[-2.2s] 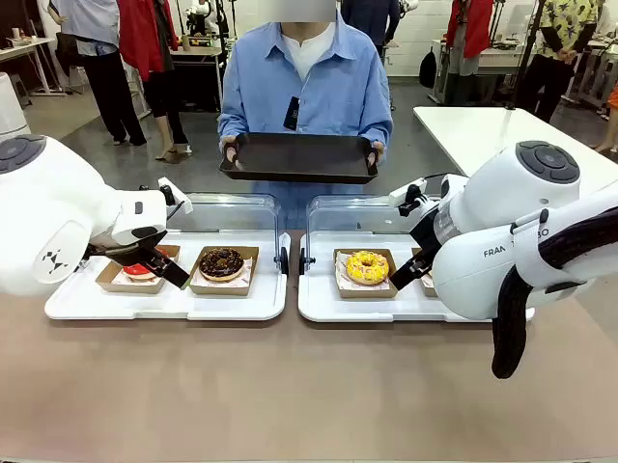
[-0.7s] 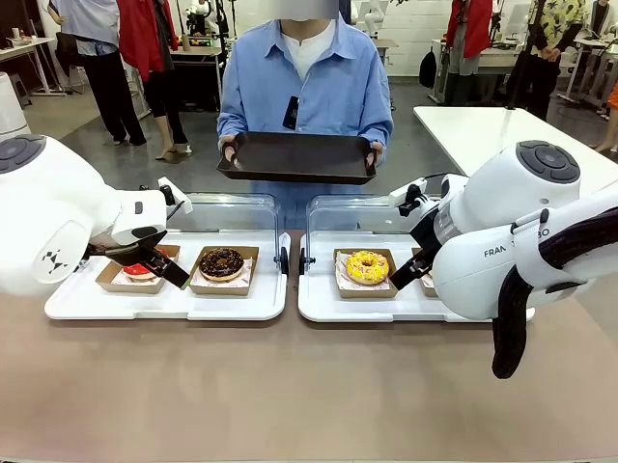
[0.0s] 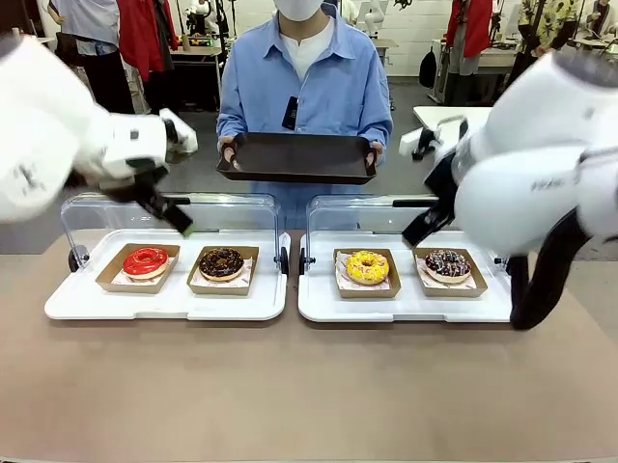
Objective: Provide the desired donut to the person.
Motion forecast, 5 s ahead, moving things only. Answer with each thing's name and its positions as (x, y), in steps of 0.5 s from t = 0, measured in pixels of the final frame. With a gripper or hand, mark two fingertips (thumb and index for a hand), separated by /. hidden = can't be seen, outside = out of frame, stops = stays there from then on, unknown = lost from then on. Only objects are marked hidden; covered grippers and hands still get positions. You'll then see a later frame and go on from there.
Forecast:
hand on the right: (372, 144)/(369, 162) (372, 145)/(369, 162) (373, 144)/(370, 162) (375, 143)/(372, 161) (376, 143)/(373, 161) (377, 143)/(374, 161) (377, 144)/(375, 161) (377, 143)/(375, 159) (378, 142)/(374, 169) (379, 135)/(374, 166) (376, 123)/(379, 137)
robot's left gripper: (186, 233)/(153, 210) (185, 175)/(150, 150) (185, 181)/(150, 156) (184, 181)/(150, 158) (144, 162)/(133, 152) (85, 148)/(95, 140) (50, 160)/(76, 144) (13, 175)/(43, 155) (6, 182)/(34, 158) stops
robot's right gripper: (443, 221)/(408, 244) (482, 162)/(442, 186) (478, 173)/(439, 196) (477, 176)/(441, 199) (516, 176)/(516, 192) (578, 175)/(598, 193) (598, 188)/outside (616, 193)/outside outside stops

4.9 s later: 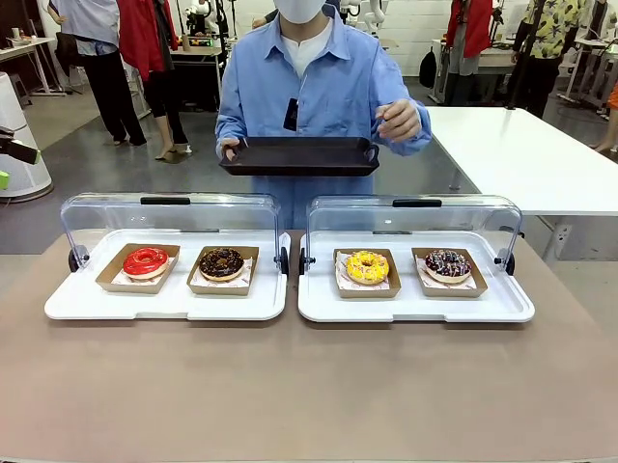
hand on the left: (238, 142)/(232, 157) (233, 136)/(224, 151) (224, 138)/(215, 153) (221, 141)/(213, 157) (225, 140)/(217, 155) (233, 139)/(225, 154) (238, 139)/(230, 154) stops
hand on the right: (378, 113)/(380, 122) (369, 164)/(375, 200) (360, 160)/(366, 199) (359, 158)/(366, 196) (357, 156)/(365, 194) (362, 150)/(368, 187) (366, 150)/(371, 187) (366, 150)/(370, 186) (364, 150)/(367, 186) stops
robot's right gripper: outside outside outside outside outside (580, 172)/(609, 189) (479, 172)/(491, 194) (447, 189)/(454, 212) (446, 189)/(454, 212) (446, 190)/(454, 212) (398, 214)/(409, 238)

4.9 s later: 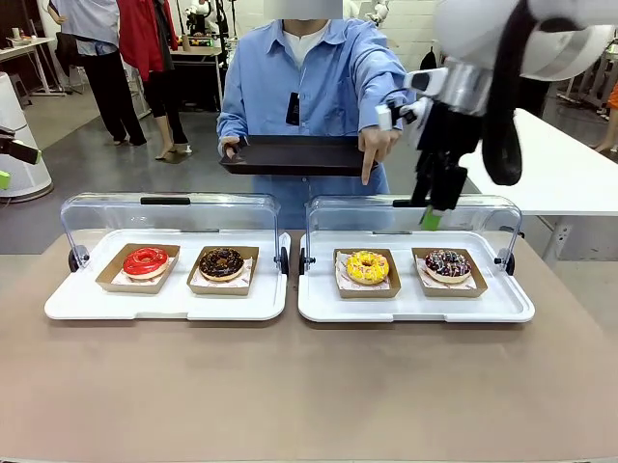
robot's right gripper: (413, 207)/(423, 230) (363, 230)/(372, 253) (353, 232)/(360, 253) (354, 232)/(361, 255) (348, 251)/(354, 279) (344, 261)/(348, 292) (351, 269)/(355, 300) (349, 269)/(353, 300) (345, 267)/(348, 297) stops

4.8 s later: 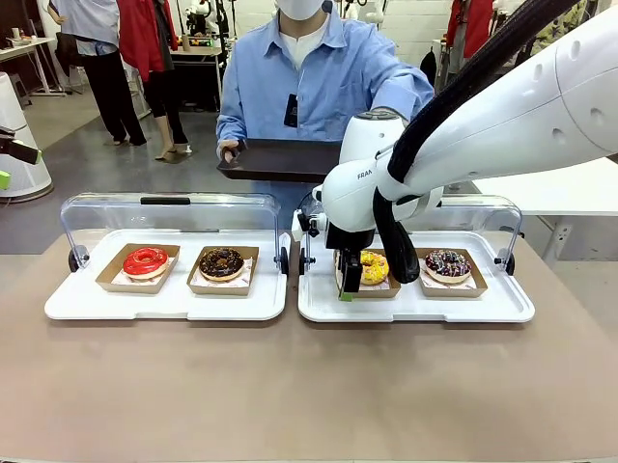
yellow donut in cardboard box: (367, 272) (367, 272) (366, 272) (365, 272) (372, 259) (385, 238) (397, 216) (400, 194) stops
hand on the left: (238, 143)/(229, 159) (235, 144)/(227, 160) (235, 143)/(227, 159) (235, 142)/(227, 158) (235, 141)/(226, 156) (233, 139)/(225, 155) (231, 138)/(224, 154) (225, 132)/(218, 150) (209, 136)/(206, 161) (201, 151)/(198, 181) (202, 149)/(199, 180)
hand on the right: outside outside outside outside outside outside (375, 146)/(372, 164) (379, 142)/(376, 160) (385, 144)/(386, 169) (384, 155)/(391, 180) (385, 154)/(391, 180)
robot's right gripper: (343, 270)/(345, 299) (344, 283)/(345, 300) (343, 288)/(344, 297) (344, 292)/(344, 292) (341, 289)/(341, 290) (353, 287)/(353, 288) (360, 248)/(360, 249) (363, 208)/(363, 209) stops

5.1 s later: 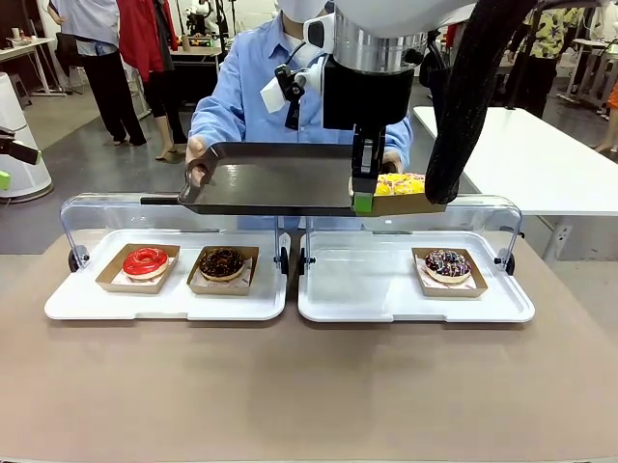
yellow donut in cardboard box: (399, 195) (397, 187) (387, 151) (369, 136) (362, 130) (361, 132) (357, 142) (358, 151) (361, 161) (361, 165) (359, 168)
robot's right gripper: (363, 207)/(363, 208) (363, 206)/(362, 207) (349, 151)/(349, 151) (336, 135)/(336, 136) (333, 139)/(333, 139) (334, 138)/(334, 139) (330, 151)/(330, 151) (331, 159)/(331, 160) (337, 171)/(337, 171) (337, 166)/(335, 178) (336, 161)/(333, 179)

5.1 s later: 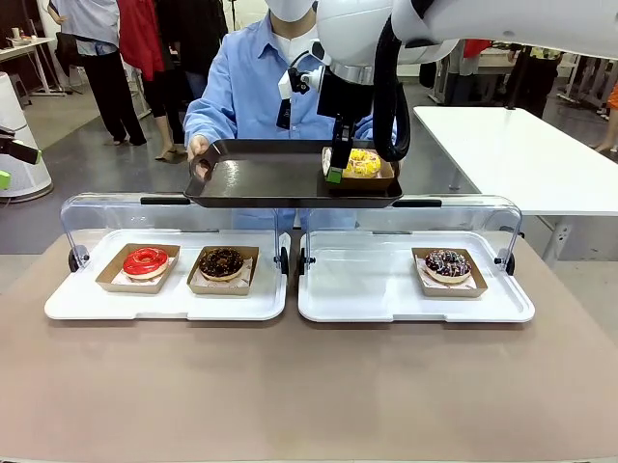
yellow donut in cardboard box: (358, 169) (355, 168) (352, 167) (352, 164) (353, 150) (349, 155) (347, 159) stops
hand on the left: (207, 143)/(202, 175) (204, 143)/(198, 174) (201, 143)/(195, 173) (201, 141)/(197, 170) (215, 132)/(213, 156) (225, 140)/(225, 159) (228, 145)/(228, 163) stops
hand on the right: (393, 150)/(390, 177) (390, 150)/(387, 177) (387, 150)/(385, 177) (385, 147)/(385, 172) (382, 136)/(384, 157) (375, 143)/(376, 161) (374, 147)/(374, 164) stops
robot's right gripper: (338, 156)/(333, 180) (338, 156)/(335, 181) (344, 160)/(343, 184) (400, 170)/(406, 200) (429, 185)/(437, 216) (429, 184)/(436, 215) (429, 184)/(436, 215) (429, 184)/(436, 215) (452, 179)/(466, 208) (572, 132)/(597, 168) (602, 187)/outside

